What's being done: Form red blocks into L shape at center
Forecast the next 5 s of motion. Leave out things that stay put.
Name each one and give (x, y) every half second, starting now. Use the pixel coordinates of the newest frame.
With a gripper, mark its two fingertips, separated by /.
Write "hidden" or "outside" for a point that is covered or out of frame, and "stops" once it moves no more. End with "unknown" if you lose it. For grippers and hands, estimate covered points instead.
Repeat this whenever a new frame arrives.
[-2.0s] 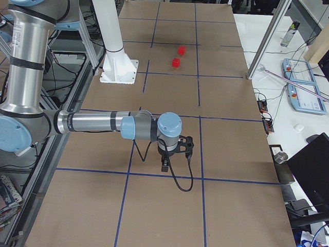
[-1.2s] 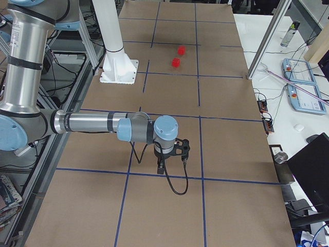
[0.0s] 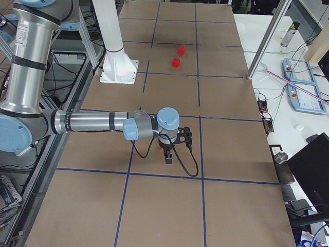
red block: (165, 144) (165, 144) (165, 144) (165, 144) (165, 144) (168, 134) (171, 123) (172, 104) (172, 80) (173, 71) (173, 71)
robot's right gripper: (166, 145)/(167, 161) (165, 135)/(168, 150) (162, 131)/(166, 144) (161, 133)/(165, 146) (164, 136)/(167, 148) (165, 136)/(168, 143) (173, 109)/(175, 116) (173, 82)/(174, 89) (172, 70)/(172, 75) stops

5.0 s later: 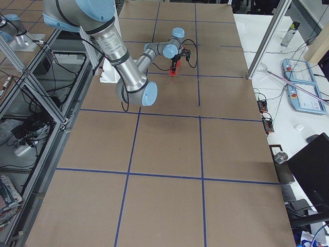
robot's left gripper: outside outside outside outside outside outside (183, 0)/(181, 3) (186, 13)/(183, 16) (181, 35)/(177, 37) (178, 49)/(173, 52) (176, 55)/(172, 60)
robot's right gripper: (173, 68)/(173, 73) (173, 69)/(172, 73) (172, 69)/(171, 74) (172, 69)/(171, 74) (172, 69)/(172, 74) (174, 64)/(173, 72) (177, 59)/(175, 68) (174, 63)/(172, 73) (173, 66)/(171, 77) (173, 69)/(171, 80) (173, 70)/(171, 80)

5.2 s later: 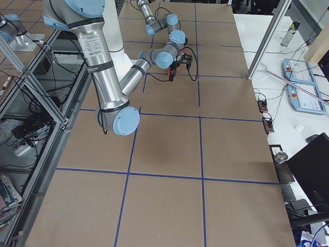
red block: hidden hidden hidden (181, 61) (182, 63) (182, 67) (180, 70) (178, 72) stops
robot's left gripper: (177, 57)/(173, 62) (179, 59)/(175, 64) (177, 61)/(175, 64) (181, 59)/(179, 62) (183, 60)/(182, 64) (184, 65)/(183, 69) (181, 68)/(180, 73) (179, 69)/(179, 74) stops

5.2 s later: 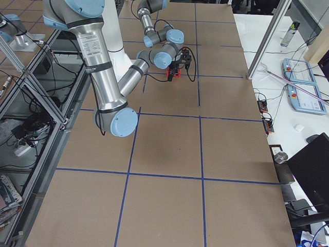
robot's left gripper: (178, 70)/(177, 75) (177, 68)/(176, 75) (181, 64)/(180, 71) (187, 51)/(186, 57) (189, 44)/(187, 49) (186, 43)/(185, 49) (182, 44)/(182, 50) (182, 46)/(181, 51) (181, 47)/(180, 52) (181, 48)/(180, 52) (183, 47)/(182, 50)

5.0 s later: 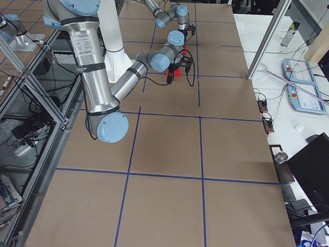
red block: (183, 50) (183, 52) (183, 53) (183, 56) (182, 61) (181, 63) (179, 65) (178, 66) stops
robot's left gripper: (183, 47)/(182, 50) (186, 46)/(187, 50) (184, 50)/(188, 52) (180, 55)/(186, 57) (178, 59)/(185, 59) (175, 61)/(181, 62) (173, 63)/(179, 64) stops

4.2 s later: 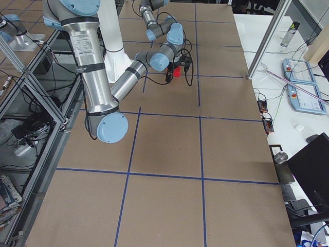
robot's left gripper: (173, 64)/(180, 65) (175, 65)/(181, 65) (175, 65)/(181, 65) (175, 65)/(181, 66) (175, 66)/(181, 66) (174, 66)/(180, 67) (174, 66)/(180, 67) (173, 66)/(181, 67) (172, 65)/(183, 66) (173, 61)/(184, 62) (174, 48)/(184, 51)

